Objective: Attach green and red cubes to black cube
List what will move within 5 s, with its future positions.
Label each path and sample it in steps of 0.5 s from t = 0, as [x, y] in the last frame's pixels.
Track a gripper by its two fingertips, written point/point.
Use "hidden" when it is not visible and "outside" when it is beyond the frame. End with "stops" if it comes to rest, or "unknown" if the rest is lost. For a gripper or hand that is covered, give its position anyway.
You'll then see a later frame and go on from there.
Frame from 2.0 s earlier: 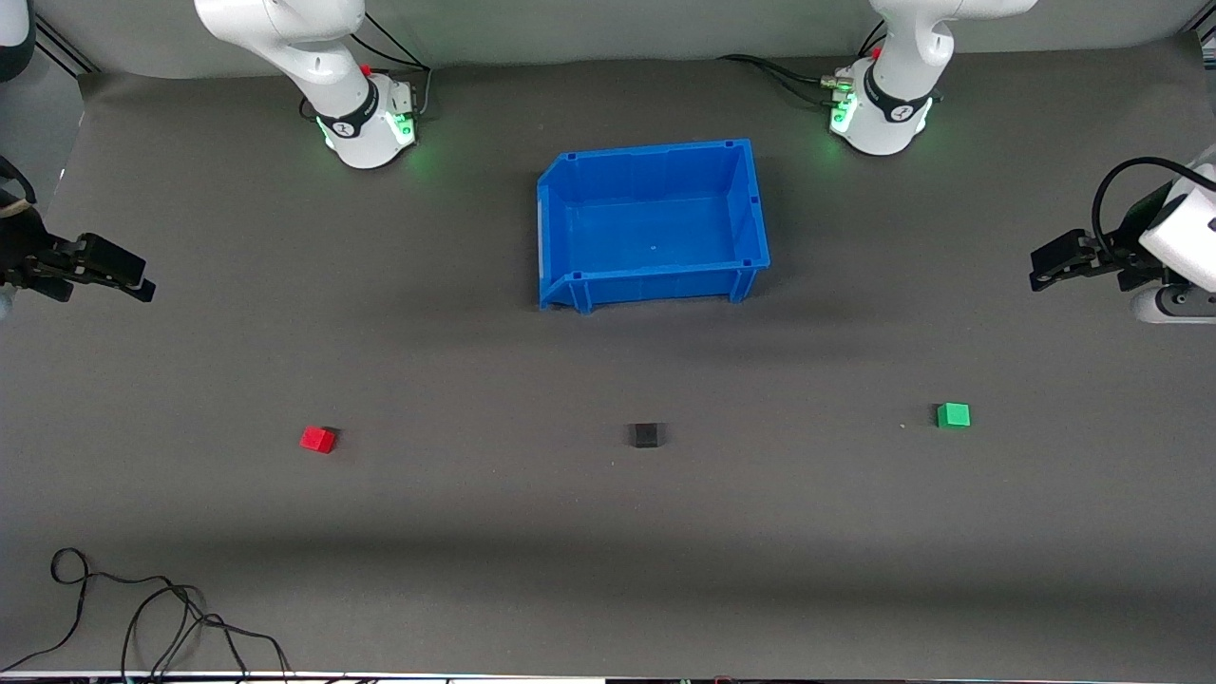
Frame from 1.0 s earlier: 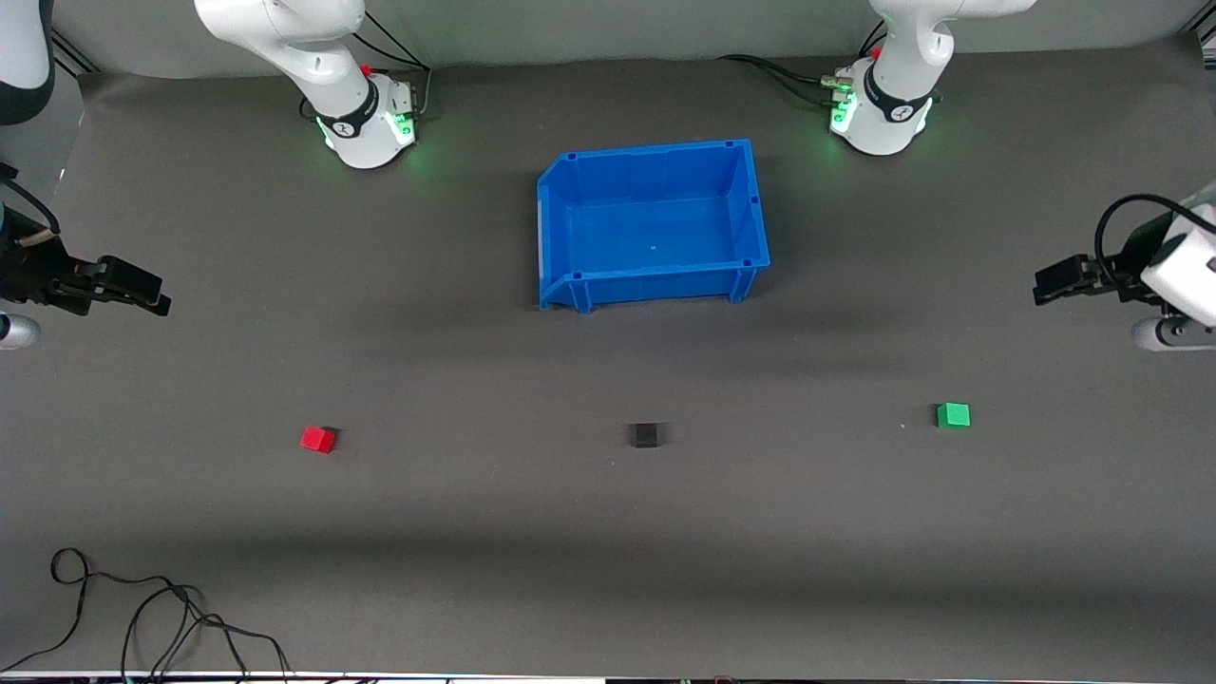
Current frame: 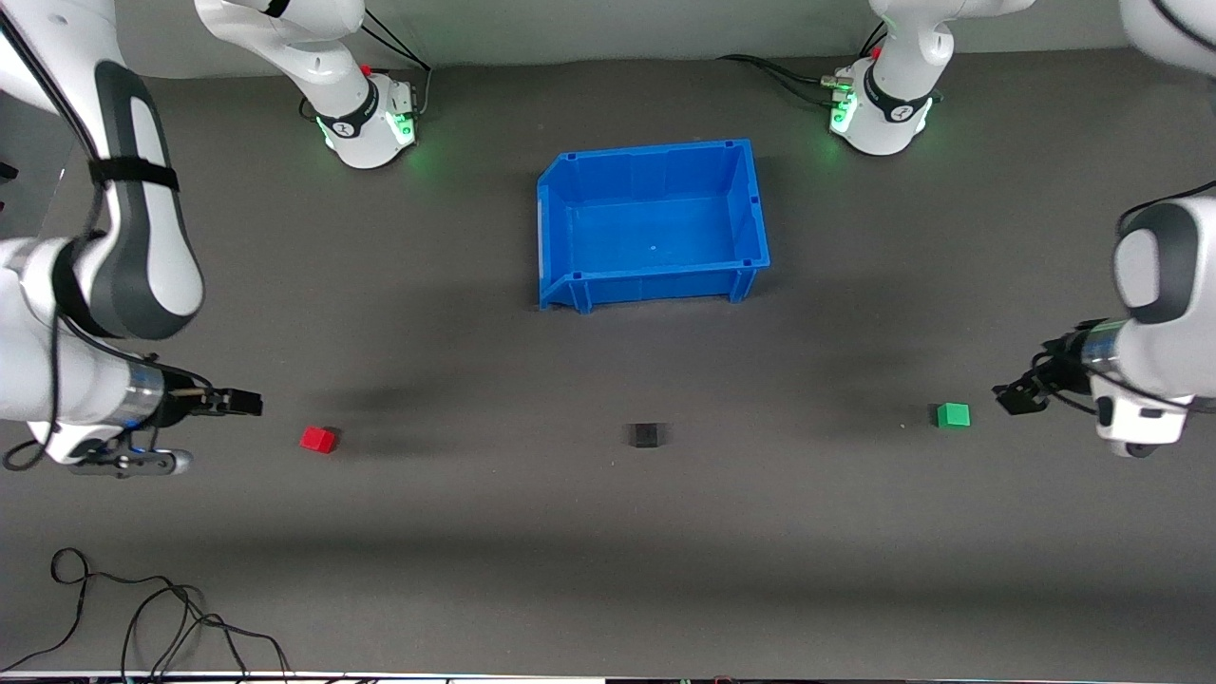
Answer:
red cube: [319, 439] [319, 439] [319, 439] [319, 439] [319, 439] [332, 441] [414, 440] [496, 439] [569, 438] [579, 435] [592, 435]
green cube: [952, 414] [952, 414] [952, 414] [952, 414] [952, 414] [949, 415] [925, 423] [901, 432] [865, 438] [747, 434] [684, 436]
robot's left gripper: [998, 391]/[1045, 351] [1005, 415]/[1018, 360] [975, 419]/[975, 366] [993, 438]/[984, 387] [959, 444]/[954, 394] [955, 441]/[953, 396] [953, 432]/[953, 409] [951, 437]/[951, 415] [868, 452]/[867, 429] [746, 447]/[744, 425] [680, 445]/[678, 424]
robot's right gripper: [199, 408]/[257, 409] [245, 433]/[291, 439] [275, 449]/[318, 456] [297, 448]/[339, 455] [310, 449]/[337, 453] [317, 450]/[334, 456] [411, 450]/[422, 467] [497, 447]/[501, 468] [567, 434]/[569, 455] [572, 429]/[574, 450] [581, 433]/[581, 454]

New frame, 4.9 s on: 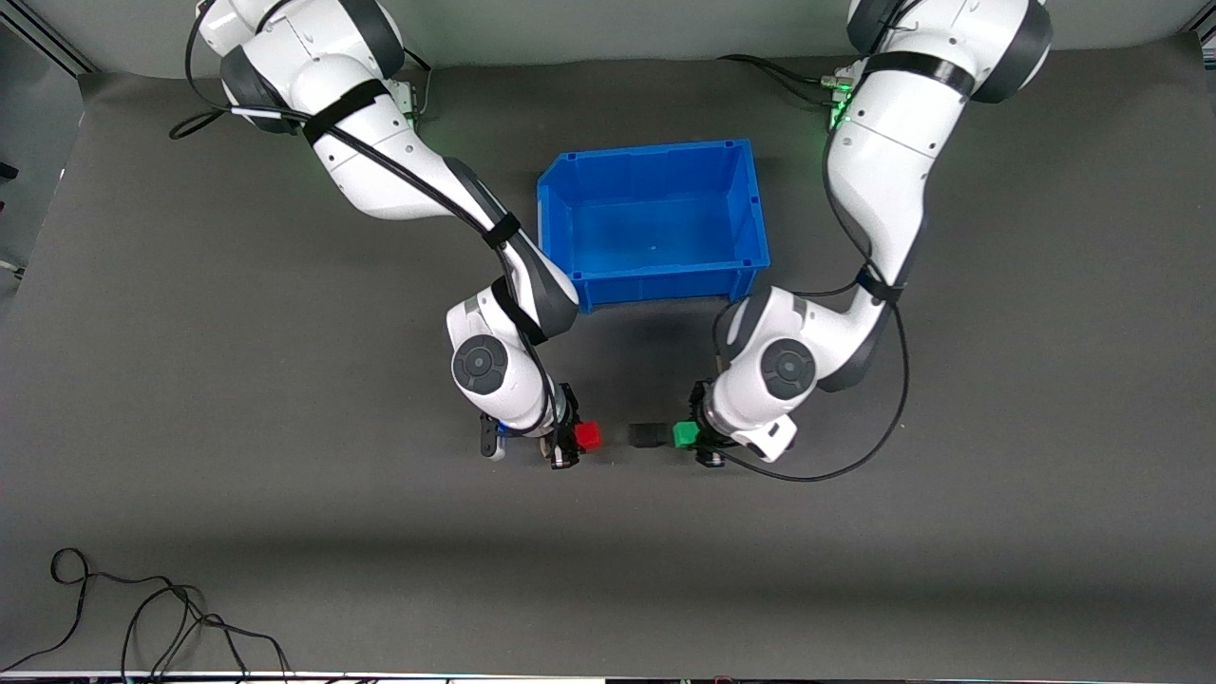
red cube: [587, 435] [610, 435] [621, 429] [629, 426] [630, 428] [622, 437] stops
robot's left gripper: [688, 445]/[685, 424] [683, 447]/[679, 426] [679, 446]/[676, 425] [677, 445]/[675, 424] [679, 446]/[676, 425] [677, 447]/[675, 426] [677, 447]/[675, 426] [672, 447]/[670, 426] [674, 448]/[672, 426] [674, 456]/[670, 419] [717, 460]/[720, 408]
robot's right gripper: [580, 430]/[580, 451] [604, 430]/[604, 450] [616, 421]/[617, 441] [621, 419]/[621, 439] [620, 423]/[621, 443] [611, 432]/[611, 452] [612, 441]/[612, 461] [617, 440]/[618, 460] [619, 437]/[620, 457] [619, 428]/[621, 462] [599, 420]/[606, 471]

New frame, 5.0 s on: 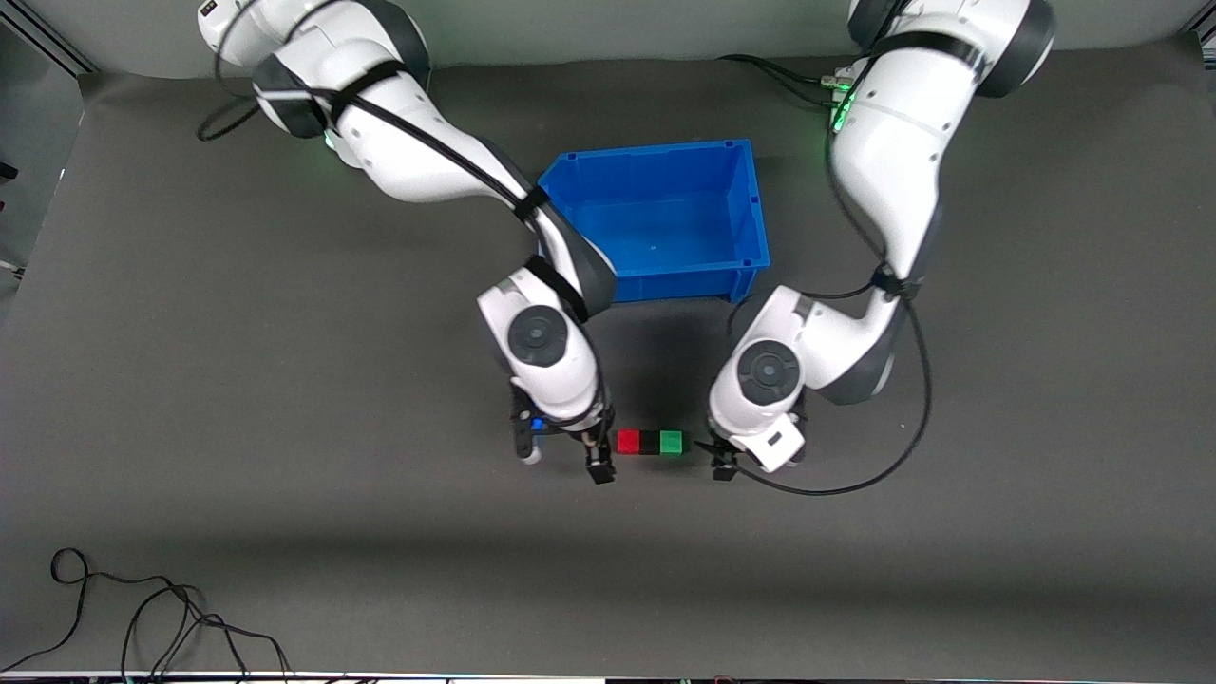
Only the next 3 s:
robot's left gripper: [712, 462]/[714, 410] [822, 447]/[849, 392] [918, 387]/[981, 364] [1010, 342]/[1085, 337] [1051, 304]/[1130, 304] [1068, 297]/[1149, 296] [1043, 313]/[1122, 312]
robot's right gripper: [604, 420]/[611, 471] [455, 377]/[487, 431] [266, 304]/[328, 337] [131, 289]/[206, 298] [151, 323]/[223, 328] [73, 321]/[146, 325] [95, 292]/[168, 292]

